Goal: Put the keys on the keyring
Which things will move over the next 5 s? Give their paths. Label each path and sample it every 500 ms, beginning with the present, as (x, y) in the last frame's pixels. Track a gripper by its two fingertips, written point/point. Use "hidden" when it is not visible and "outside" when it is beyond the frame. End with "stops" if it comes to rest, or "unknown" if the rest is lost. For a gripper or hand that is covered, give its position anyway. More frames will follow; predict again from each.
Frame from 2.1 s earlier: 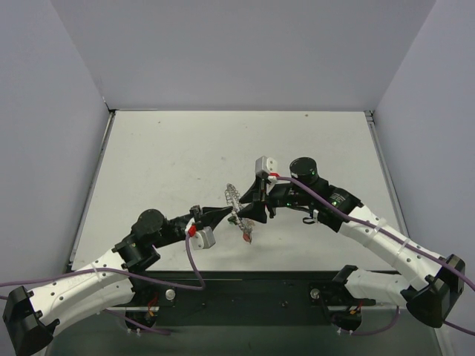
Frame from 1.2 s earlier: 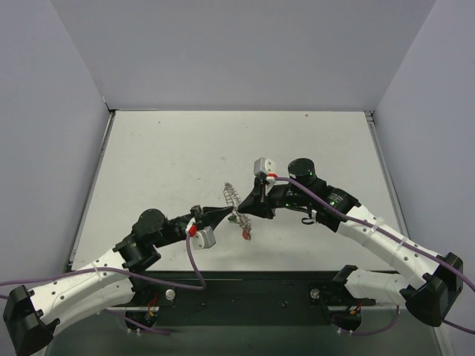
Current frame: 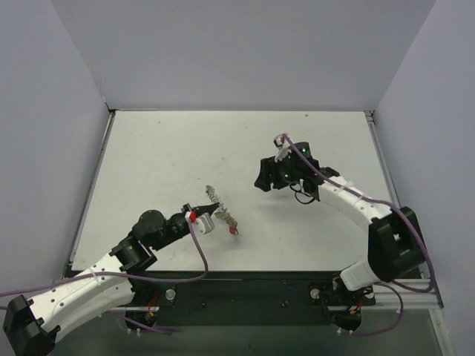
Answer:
metal disc with keyrings: (221, 207) (220, 207) (221, 206) (221, 205) (222, 207) (226, 215) (229, 219) (232, 219) stops
black key: hidden (266, 182) (266, 182) (263, 184) (258, 188) (250, 200) (246, 213) (237, 218) stops
green key: (220, 215) (220, 215) (220, 214) (220, 214) (220, 216) (224, 223) (227, 226) (230, 226) (229, 225) stops
red key: (234, 231) (233, 231) (233, 231) (234, 229) (233, 231) (234, 242) (235, 247) (239, 246) (239, 243) stops
robot's left gripper: (219, 204)/(219, 204) (218, 203)/(218, 203) (218, 203)/(218, 203) (217, 202)/(217, 202) (218, 204)/(218, 204) (224, 211)/(224, 211) (226, 216)/(226, 216) (228, 216)/(228, 216) (227, 214)/(227, 214) stops
robot's right gripper: (257, 183)/(267, 179) (261, 173)/(272, 173) (265, 176)/(272, 177) (266, 179)/(266, 179) (265, 181)/(265, 181) (249, 191)/(249, 191) (243, 203)/(243, 203) (234, 210)/(234, 210) stops

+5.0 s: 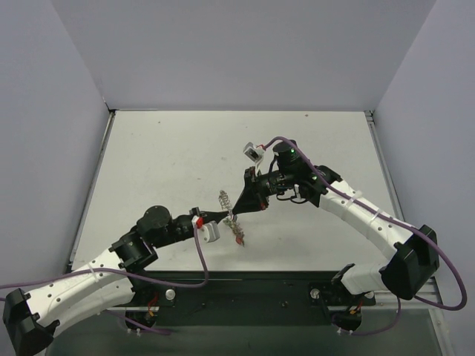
metal disc with keyrings: (232, 215) (232, 211) (235, 202) (241, 189) (242, 178) (242, 190) (243, 209) (247, 227) (249, 233) stops
black key: (235, 218) (236, 214) (236, 208) (241, 198) (239, 192) (237, 204) (230, 224) (228, 240) (228, 244) stops
green key: (228, 222) (230, 219) (233, 211) (238, 199) hidden hidden hidden hidden hidden hidden hidden
red key: (240, 240) (241, 237) (246, 227) (253, 213) (260, 202) (260, 218) (256, 241) (254, 262) (255, 268) stops
robot's left gripper: (228, 212)/(228, 212) (228, 209)/(228, 209) (232, 202)/(232, 202) (237, 187)/(237, 187) (235, 180)/(235, 180) (235, 193)/(235, 193) (230, 214)/(230, 214) (230, 231)/(230, 231) (230, 236)/(230, 236) stops
robot's right gripper: (232, 211)/(232, 211) (230, 208)/(230, 208) (229, 203)/(229, 203) (222, 183)/(222, 183) (224, 178)/(225, 177) (248, 200)/(254, 176) (250, 216)/(250, 192) (249, 227)/(246, 203) (248, 230)/(243, 212) (240, 238)/(236, 225) (238, 241)/(234, 231)

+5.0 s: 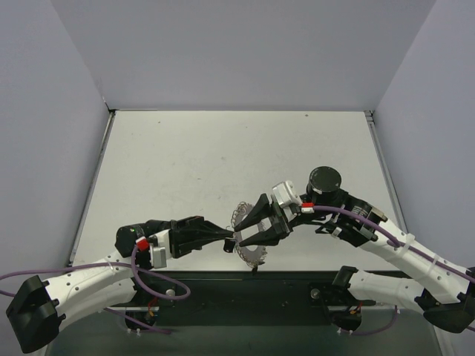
metal disc with keyrings: (249, 234) (250, 235) (251, 235) (249, 231) (242, 215) (243, 211) (240, 207) (239, 207) (239, 209) (240, 208) (242, 205)
black key: (229, 245) (230, 245) (230, 245) (230, 241) (229, 227) (230, 221) (230, 213) (231, 211) (231, 213) (232, 212) (232, 208)
green key: hidden hidden hidden hidden hidden (227, 232) (226, 216) hidden hidden hidden hidden
red key: (255, 269) (257, 269) (259, 269) (255, 261) (255, 234) (240, 245) hidden hidden hidden hidden (255, 229)
robot's left gripper: (231, 235)/(231, 235) (233, 234)/(233, 234) (235, 234)/(235, 234) (236, 229)/(236, 229) (229, 216)/(229, 216) (229, 210)/(229, 210) (228, 205)/(228, 205) (227, 203)/(227, 203) (227, 205)/(227, 205) (219, 203)/(223, 211) (216, 198)/(222, 213)
robot's right gripper: (238, 241)/(234, 231) (236, 238)/(234, 232) (236, 237)/(235, 232) (237, 235)/(236, 223) (245, 222)/(251, 196) (235, 234)/(241, 206) (225, 222)/(232, 207) (233, 208)/(234, 205) (235, 209)/(236, 207) (238, 207)/(240, 204) (239, 204)/(241, 202)

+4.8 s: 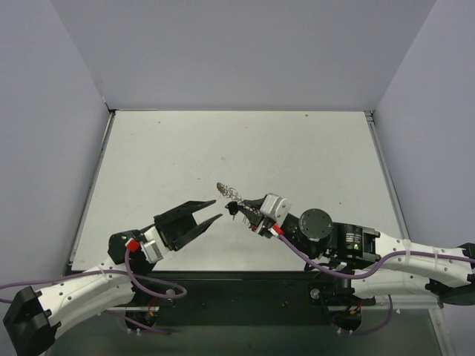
black key: (232, 208) (232, 207) (231, 206) (230, 202) (229, 201) (229, 200) (228, 198) stops
robot's left gripper: (214, 201)/(220, 215) (212, 171)/(222, 198) (224, 153)/(236, 177) (226, 182)/(235, 201) (230, 189)/(235, 201) (233, 194)/(233, 194) (232, 194)/(232, 194) (222, 192)/(223, 194) (218, 188)/(225, 200) (224, 182)/(232, 198) (211, 162)/(222, 178)

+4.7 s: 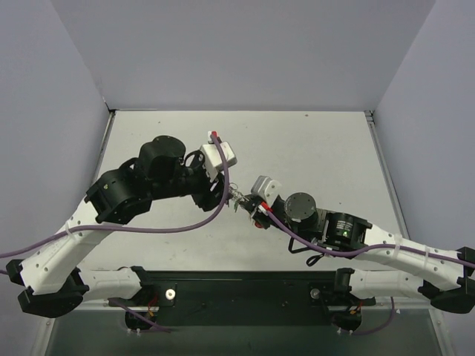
robot's left gripper: (223, 176)/(233, 195) (210, 159)/(218, 171) (218, 169)/(222, 179) (225, 179)/(229, 188) (229, 184)/(229, 184) (227, 184)/(227, 184) (224, 179)/(228, 191) (228, 179)/(231, 187) (231, 185)/(232, 188) (230, 186)/(230, 186) (227, 187)/(227, 187)

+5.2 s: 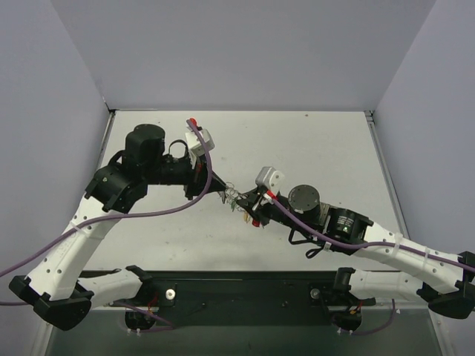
metal disc with keyrings: (241, 199) (249, 189) stops
black key: (223, 196) (233, 176) (232, 181) (234, 182) (234, 183) (233, 184) (233, 182) (233, 182) (234, 184) stops
green key: (233, 205) (243, 189) stops
robot's left gripper: (225, 187)/(225, 187) (222, 195)/(222, 195) (224, 188)/(227, 195) (229, 189)/(237, 202) (226, 180)/(233, 192) (232, 179)/(235, 185) (236, 178)/(238, 183) (236, 179)/(236, 179) (236, 180)/(236, 180) (236, 186)/(236, 186) (229, 178)/(234, 186)
robot's right gripper: (238, 197)/(239, 195) (246, 185)/(248, 183) stops

